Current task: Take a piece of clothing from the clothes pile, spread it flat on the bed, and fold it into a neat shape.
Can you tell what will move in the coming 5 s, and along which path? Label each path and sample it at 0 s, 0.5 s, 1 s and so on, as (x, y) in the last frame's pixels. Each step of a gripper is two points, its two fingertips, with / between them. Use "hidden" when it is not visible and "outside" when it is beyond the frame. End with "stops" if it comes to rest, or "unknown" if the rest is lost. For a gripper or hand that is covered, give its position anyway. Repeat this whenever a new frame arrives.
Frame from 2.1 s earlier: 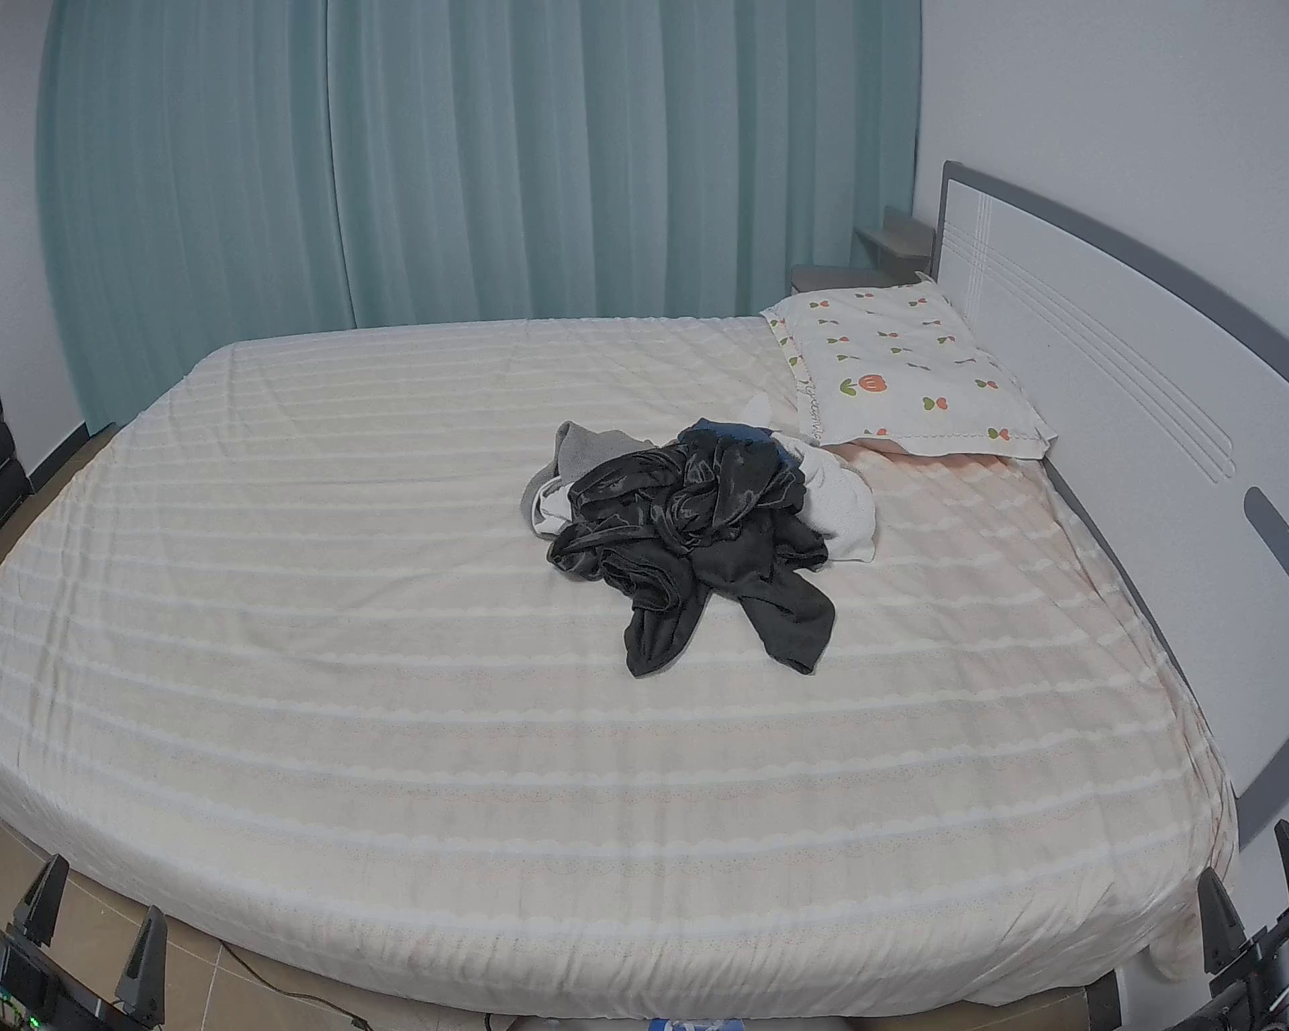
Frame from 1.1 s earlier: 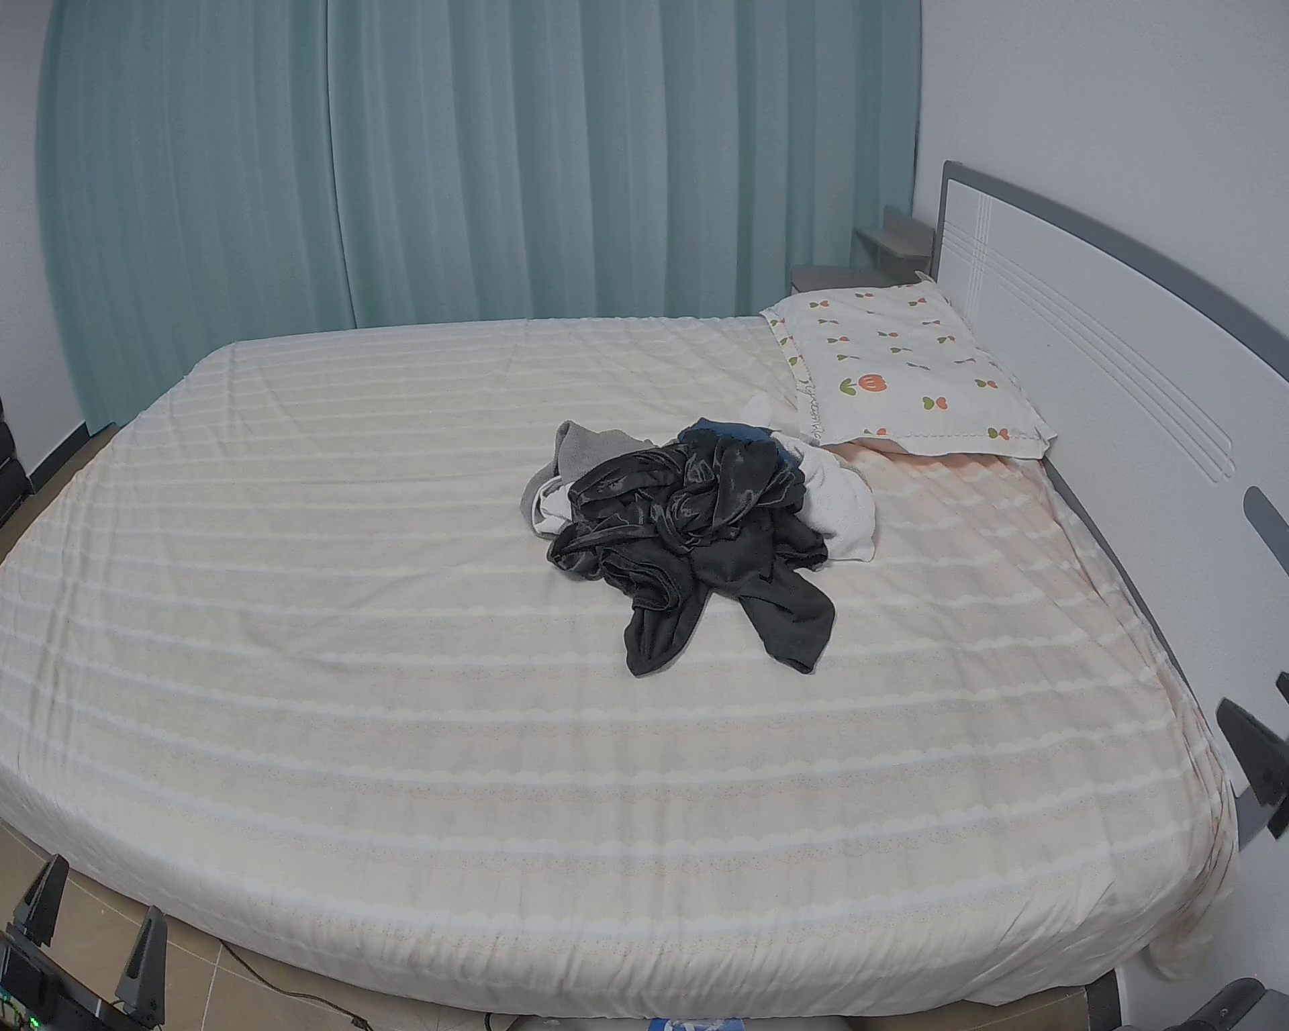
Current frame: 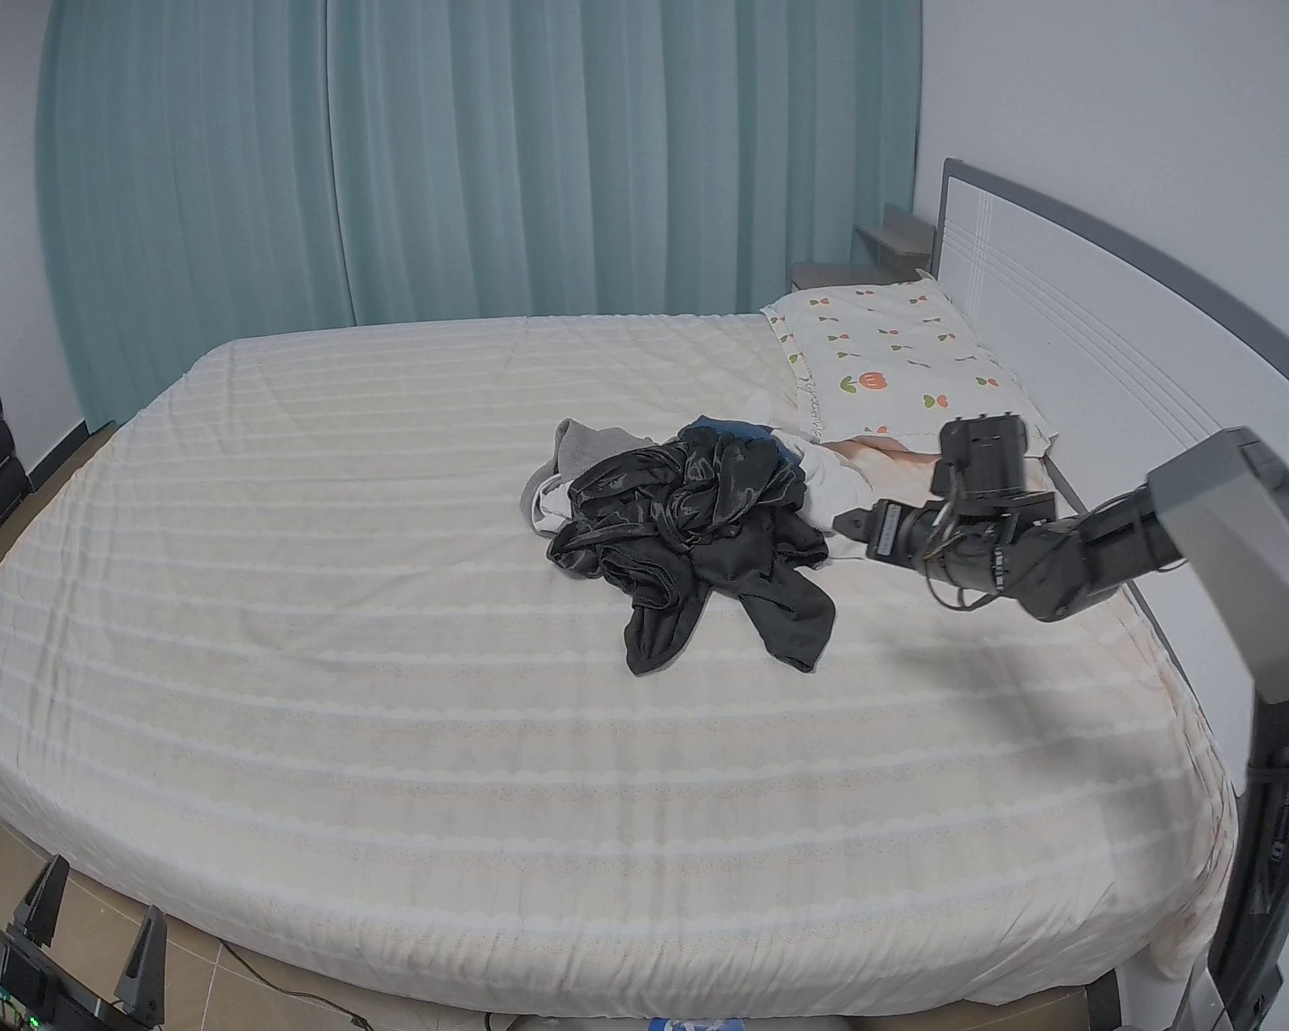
black T-shirt: (721, 578) (721, 578) (721, 578) (723, 577) (736, 582) (764, 597) (794, 612) (825, 626) (856, 640) (879, 606) (860, 617)
robot's left gripper: (64, 858)/(154, 908) (63, 858)/(153, 908) (63, 858)/(153, 908) (63, 858)/(153, 908) (22, 807)/(101, 859) (123, 692)/(214, 764) (397, 651)/(521, 681) (657, 661)/(788, 678) (647, 671)/(770, 681) (627, 712)/(739, 705) (628, 765)/(732, 749)
robot's right gripper: (829, 525)/(908, 548) (777, 604)/(852, 622) (778, 619)/(815, 628) (790, 625)/(795, 626) (818, 581)/(822, 583) (878, 524)/(882, 526) (929, 534)/(932, 536) (999, 525)/(999, 527) (1015, 436)/(1014, 439) (1036, 287)/(1034, 292) (998, 305)/(998, 311)

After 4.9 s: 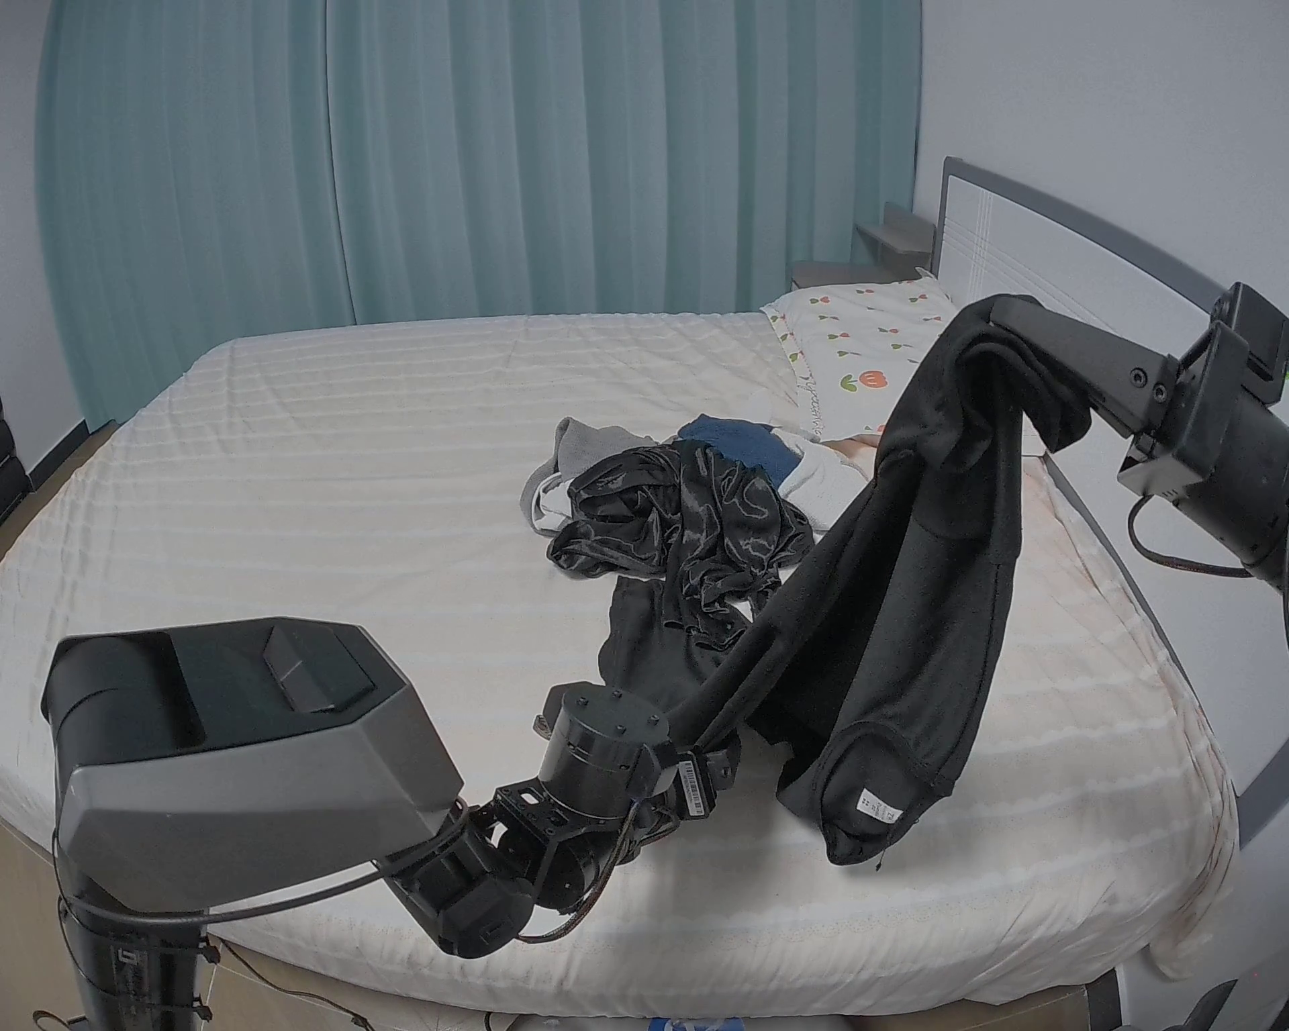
black T-shirt: (866, 612) (838, 638) (831, 613) (775, 661) (733, 687) (726, 683) (732, 683) (746, 676) stops
robot's left gripper: (626, 756)/(731, 742) (669, 784)/(678, 782) (602, 659)/(608, 656) (489, 617)/(493, 613) (503, 682)/(508, 678) (488, 669)/(492, 664) (458, 666)/(462, 661) (436, 637)/(440, 632) (417, 624)/(421, 619) stops
robot's right gripper: (1006, 299)/(1006, 304) (981, 346)/(983, 351) (961, 306)/(963, 311) (935, 449)/(937, 452) (905, 552)/(907, 556) (911, 544)/(913, 548) (910, 534)/(913, 538) (917, 493)/(919, 497) (911, 487)/(913, 491) (911, 481)/(914, 484) (900, 493)/(903, 497)

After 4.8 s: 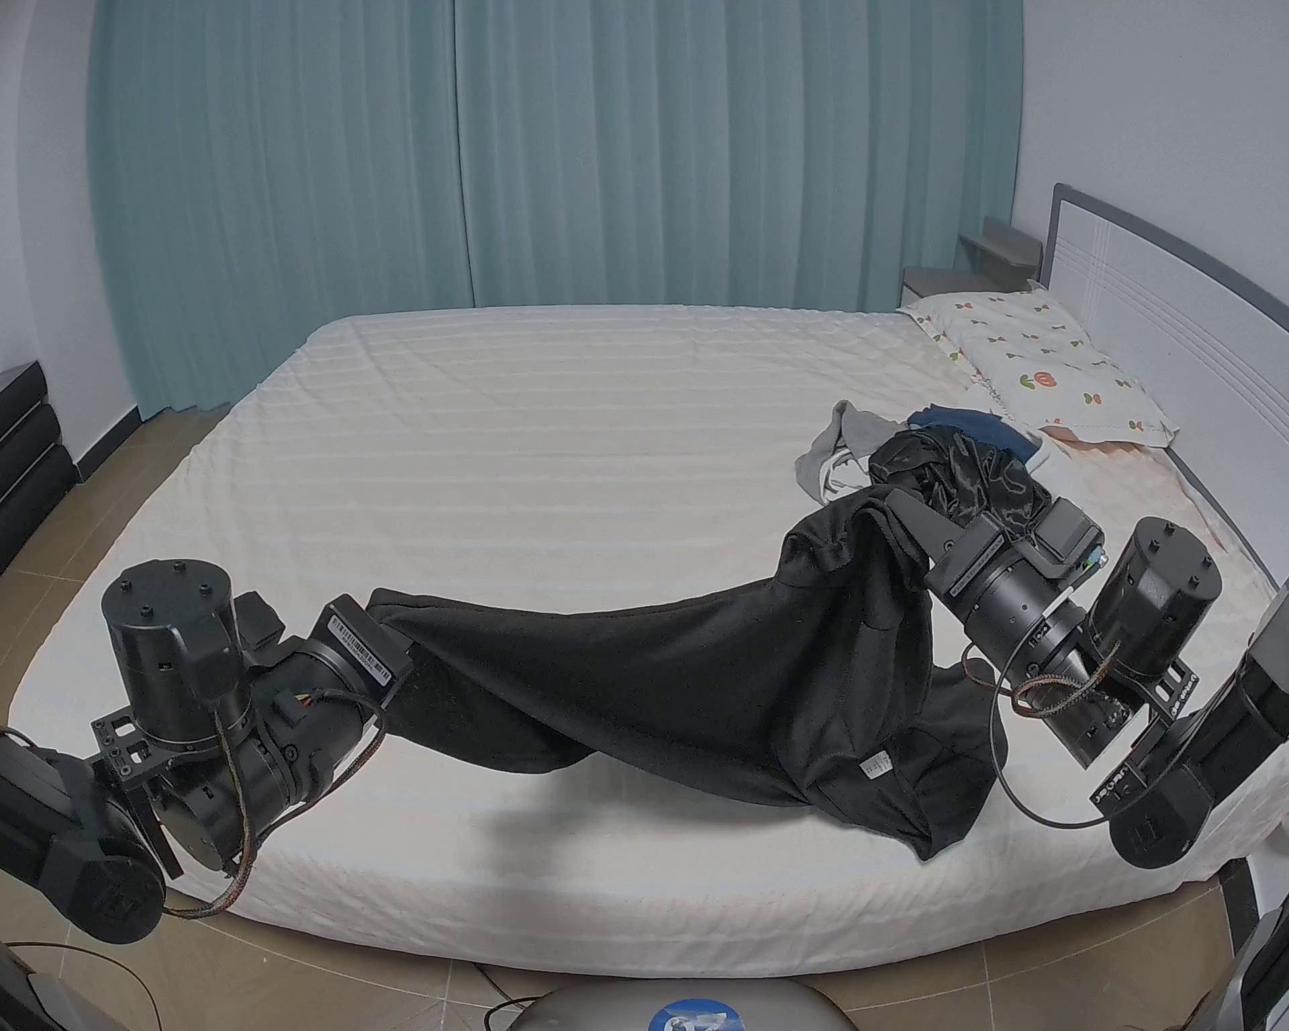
black T-shirt: (741, 679) (746, 693) (749, 705) (767, 640) (751, 569) (735, 568) (719, 614) (709, 648) (701, 717) (701, 725) (701, 734)
robot's left gripper: (415, 626)/(419, 620) (419, 640)/(423, 635) (432, 691)/(437, 686) (405, 642)/(410, 637) (352, 416)/(356, 407) (428, 432)/(432, 425) (491, 471)/(494, 466) (524, 511)/(527, 506) (503, 567)/(548, 495) (470, 591)/(520, 525) (463, 646)/(519, 583)
robot's right gripper: (901, 492)/(904, 495) (902, 496)/(905, 500) (925, 512)/(927, 515) (1064, 452)/(1064, 457) (1188, 52)/(1187, 59) (997, 152)/(999, 158) (930, 246)/(933, 250) (914, 315)/(918, 318) (850, 417)/(909, 454) (882, 512)/(939, 546) (891, 586)/(945, 624)

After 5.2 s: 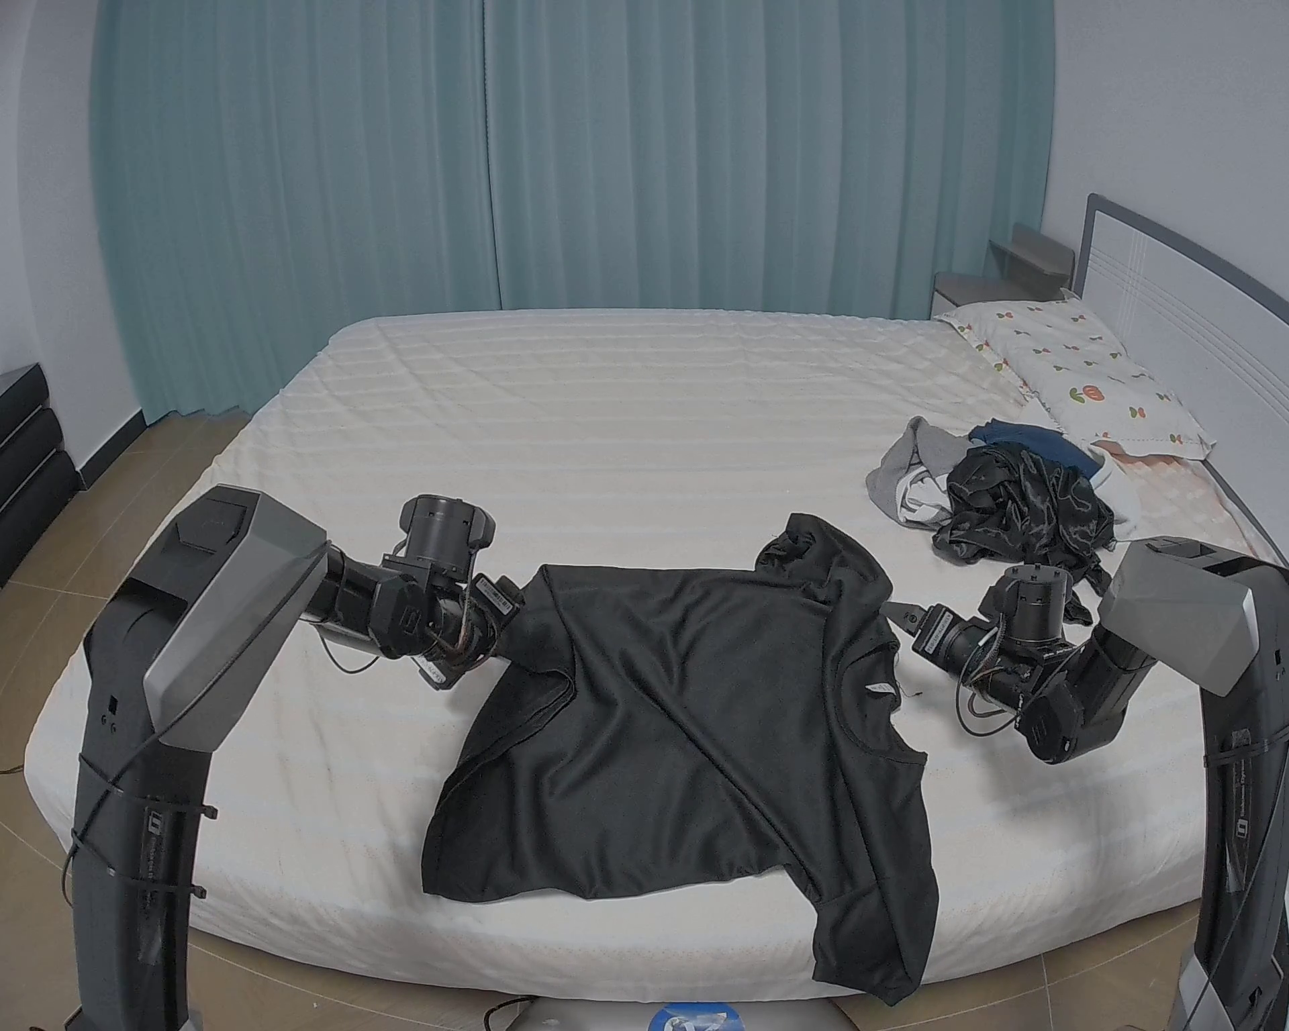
black T-shirt: (701, 737) (701, 737) (699, 761) (699, 769) (699, 769) (694, 767) (686, 763) (681, 761) (681, 761) (681, 737) (681, 721)
robot's left gripper: (461, 674)/(518, 610) (453, 705)/(502, 629) (463, 690)/(508, 610) (466, 677)/(512, 605) (480, 674)/(522, 615) (447, 575)/(450, 570) (426, 556)/(433, 546) (397, 619)/(438, 554) (400, 690)/(442, 620) (415, 790)/(467, 719) (417, 821)/(480, 761)
robot's right gripper: (889, 604)/(942, 641) (892, 615)/(933, 669) (885, 623)/(926, 680) (884, 629)/(925, 685) (884, 630)/(926, 686) (886, 628)/(927, 684) (891, 634)/(931, 689) (893, 633)/(933, 688) (896, 638)/(936, 693) stops

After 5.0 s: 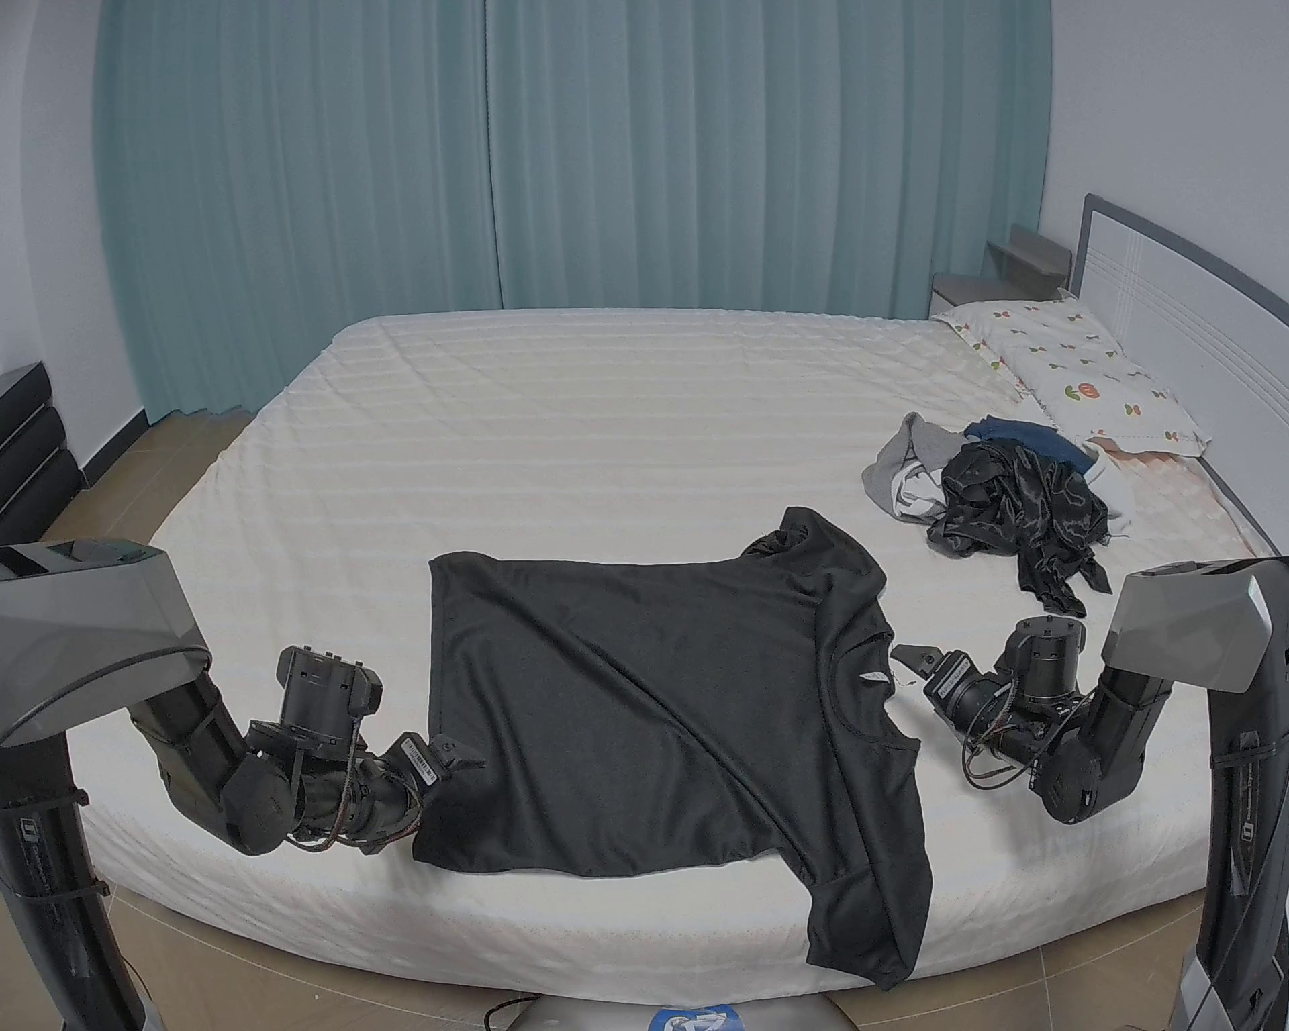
robot's left gripper: (417, 821)/(480, 761) (415, 830)/(485, 777) (434, 821)/(450, 810) (384, 827)/(389, 825) (362, 823)/(367, 821) (350, 849)/(355, 848) (347, 858)/(352, 857) stops
robot's right gripper: (900, 645)/(940, 700) (900, 647)/(940, 702) (900, 654)/(942, 707) (884, 686)/(932, 733) (896, 732)/(906, 739) (939, 710)/(942, 713) (969, 705)/(973, 707) (988, 716)/(992, 718) (978, 706)/(1004, 718) (949, 740)/(1004, 759) (936, 819)/(992, 821)

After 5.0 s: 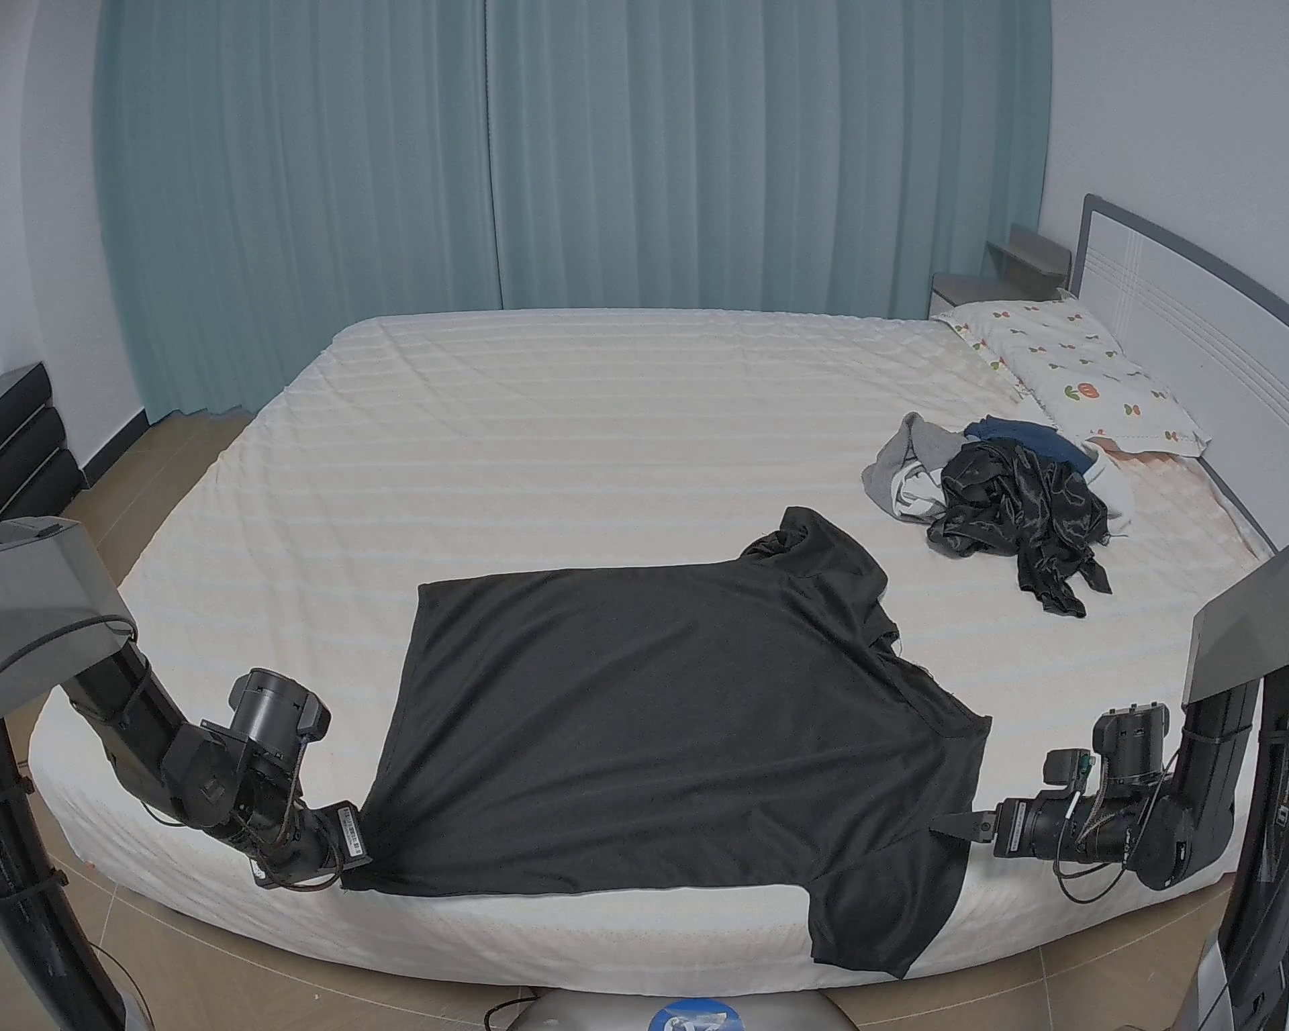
black T-shirt: (687, 735) (687, 735) (691, 738) (691, 741) (691, 741) (697, 743) (718, 763) (739, 783) (748, 790) stops
robot's left gripper: (346, 865)/(351, 864) (346, 865)/(351, 864) (343, 869)/(348, 868) (327, 876)/(363, 868) (305, 837)/(389, 804) (305, 815)/(384, 771) (325, 804)/(396, 746) (363, 804)/(430, 738) (380, 810)/(445, 743) stops
robot's right gripper: (936, 819)/(992, 821) (958, 842)/(961, 842) (977, 845)/(980, 845) (972, 847)/(995, 844) (981, 772)/(1033, 782) (984, 744)/(1035, 758) (983, 731)/(1032, 750) (951, 667)/(1001, 698) (933, 582)/(980, 626) (919, 582)/(949, 611) (946, 552)/(948, 555)

